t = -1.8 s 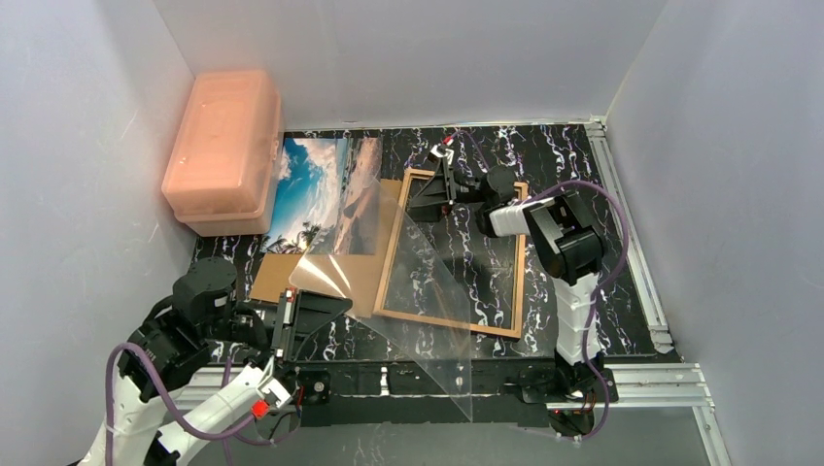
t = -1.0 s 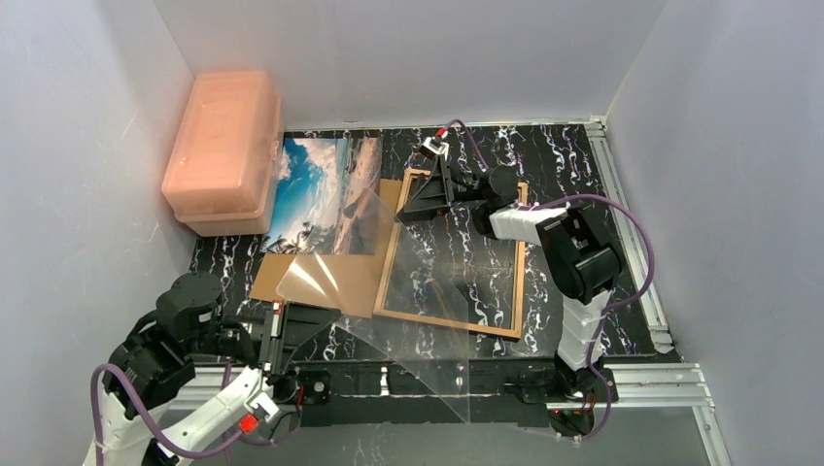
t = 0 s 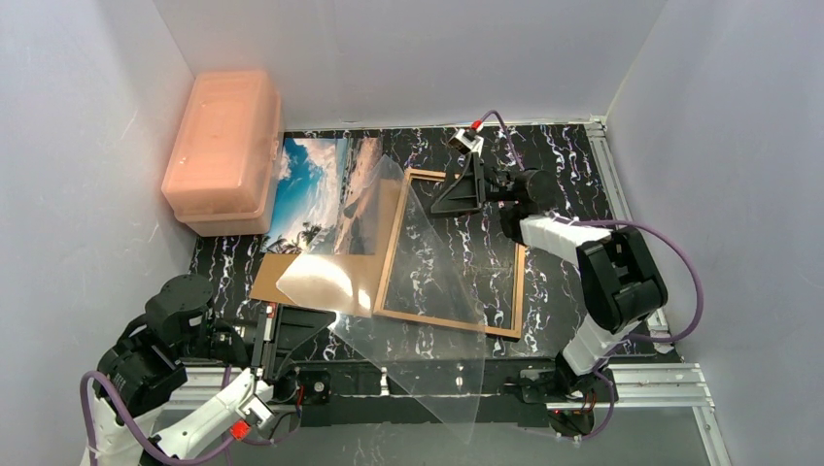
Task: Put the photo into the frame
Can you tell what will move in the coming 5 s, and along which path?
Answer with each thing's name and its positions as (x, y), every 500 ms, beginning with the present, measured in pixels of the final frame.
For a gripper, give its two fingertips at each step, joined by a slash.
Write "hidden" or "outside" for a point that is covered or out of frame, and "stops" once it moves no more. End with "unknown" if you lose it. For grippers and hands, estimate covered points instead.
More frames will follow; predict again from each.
clear plastic sheet: (391, 293) (407, 298) (422, 303) (438, 299) (454, 257) (470, 217) (484, 218) (498, 220) (503, 221) (495, 219) (477, 199)
robot's left gripper: (338, 315)/(338, 315) (336, 310)/(336, 310) (338, 301)/(338, 301) (344, 284)/(342, 286) (351, 234)/(332, 263) (339, 212)/(345, 254) (355, 231)/(368, 256) (362, 260)/(369, 284) (372, 274)/(377, 299) (382, 281)/(388, 306) (355, 218)/(373, 241)
robot's right gripper: (431, 209)/(420, 215) (468, 225)/(455, 221) (467, 238)/(460, 229) (464, 234)/(464, 234) (463, 187)/(463, 187) (484, 179)/(484, 179) (519, 160)/(519, 160) (532, 162)/(532, 162) (529, 167)/(529, 167) (524, 165)/(524, 165) (504, 147)/(504, 147)

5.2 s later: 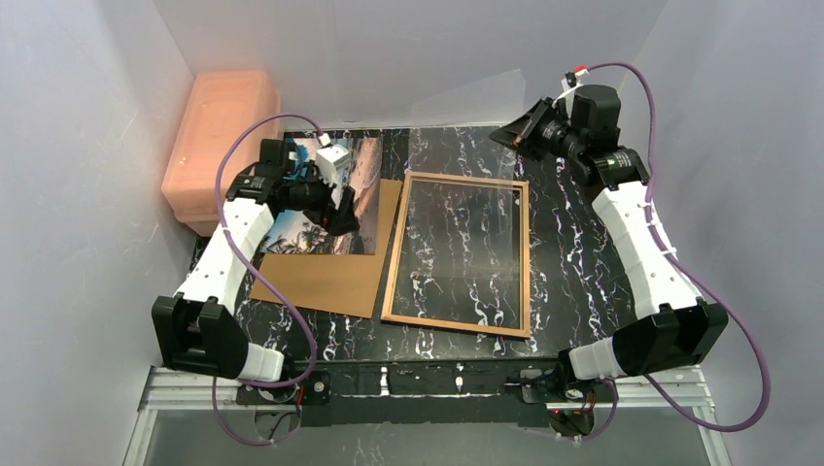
clear plastic sheet: (466, 184) (446, 242) (447, 246) (449, 253) (450, 258) (450, 253) (449, 238) (454, 242) (459, 247) stops
robot's left gripper: (338, 209)/(360, 227) (340, 230)/(360, 242) (366, 246)/(381, 258) (374, 262)/(383, 269) (376, 265)/(383, 269) (379, 265)/(385, 268) (374, 243)/(387, 250) stops
robot's right gripper: (492, 134)/(492, 134) (477, 197)/(477, 197) (482, 208)/(485, 210) (482, 217)/(485, 221) (480, 228)/(485, 234) (483, 236)/(483, 236) (491, 209)/(491, 209) (493, 218)/(493, 218) (500, 221)/(500, 221) stops

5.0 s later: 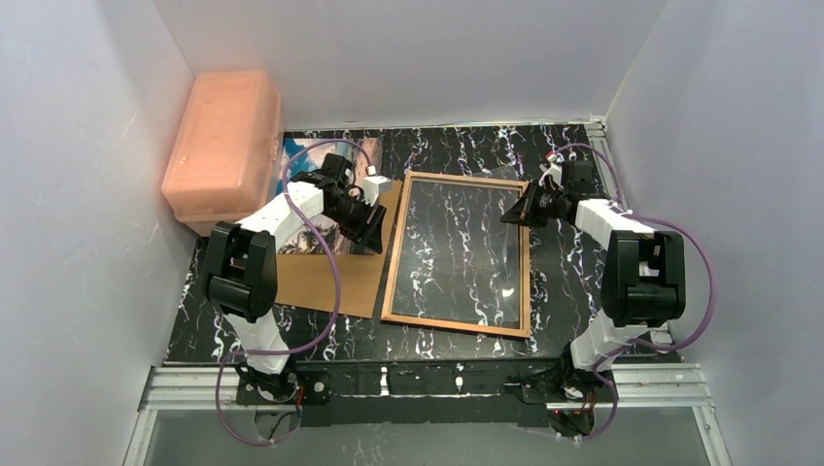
clear plastic sheet: (461, 247) (463, 251) (461, 250) (460, 241) (462, 226) (463, 210) (461, 214) (457, 227) stops
robot's left gripper: (372, 246)/(382, 251) (375, 248)/(384, 253) (376, 255)/(384, 261) (383, 268)/(386, 271) stops
robot's right gripper: (502, 218)/(502, 218) (509, 219)/(509, 219) (507, 218)/(507, 218) (501, 206)/(501, 206) (506, 180)/(506, 180) (504, 170)/(504, 170) (501, 179)/(501, 179) (496, 196)/(496, 196) (496, 196)/(496, 196) (497, 194)/(497, 194) (498, 189)/(498, 189)

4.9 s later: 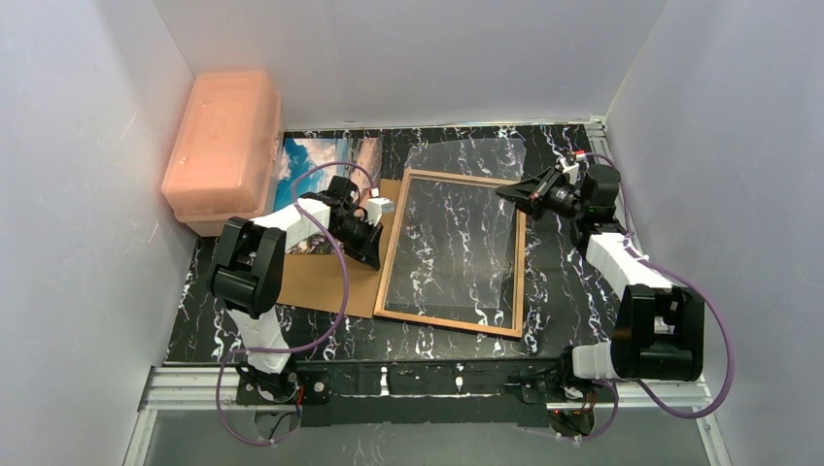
clear plastic sheet: (457, 225) (457, 227) (456, 230) (455, 234) (455, 239) (455, 244) (454, 243) (453, 241) stops
robot's right gripper: (498, 189)/(498, 189) (498, 192)/(498, 192) (497, 195)/(497, 195) (497, 199)/(497, 199) (497, 207)/(497, 207) (496, 210)/(496, 210) (496, 206)/(496, 206) stops

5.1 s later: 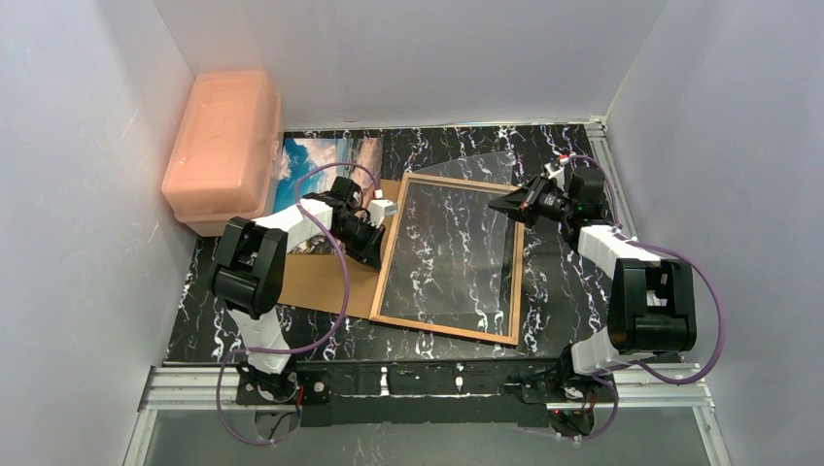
clear plastic sheet: (449, 237) (450, 237) (451, 239) (451, 242) (453, 246) (454, 251) stops
robot's right gripper: (489, 203)/(489, 203) (489, 202)/(489, 202) (489, 207)/(489, 207) (489, 207)/(489, 207) (493, 213)/(493, 213) (495, 224)/(496, 225) (486, 230)/(500, 239) (480, 239)/(509, 248) (481, 238)/(512, 244) stops

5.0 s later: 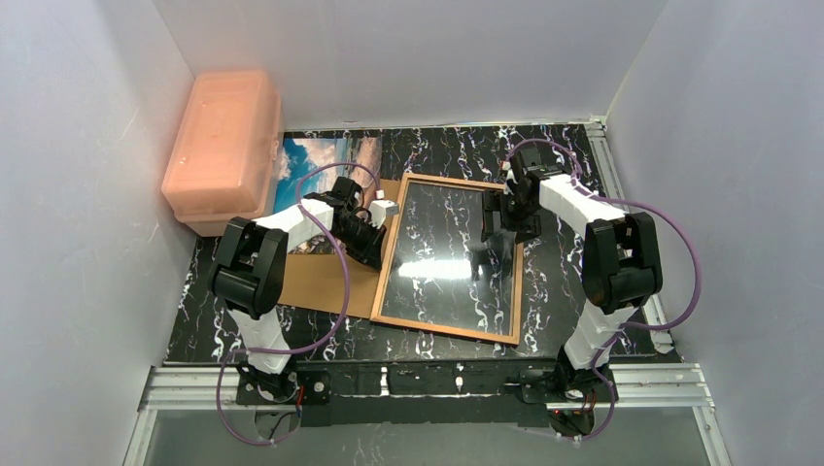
beach and sky photo: (324, 196) (324, 196) (324, 196) (324, 196) (324, 196) (324, 195) (324, 195) (323, 195) (322, 192) (340, 179) (368, 165)
robot's left gripper: (382, 270)/(382, 270) (385, 273)/(385, 273) (391, 255)/(391, 255) (301, 207)/(309, 210) (299, 241)/(304, 243) (304, 239)/(305, 239) (307, 244)/(307, 244) (308, 244)/(308, 244) (309, 244)/(310, 245) (304, 197)/(320, 205) (324, 229)/(337, 253)
robot's right gripper: (482, 239)/(514, 242) (490, 241)/(515, 244) (485, 229)/(514, 235) (373, 221)/(403, 222) (349, 233)/(376, 235) (352, 231)/(380, 234) (349, 225)/(374, 233) (349, 221)/(367, 232) (357, 231)/(359, 233) (365, 213)/(365, 213) (371, 178)/(371, 178)

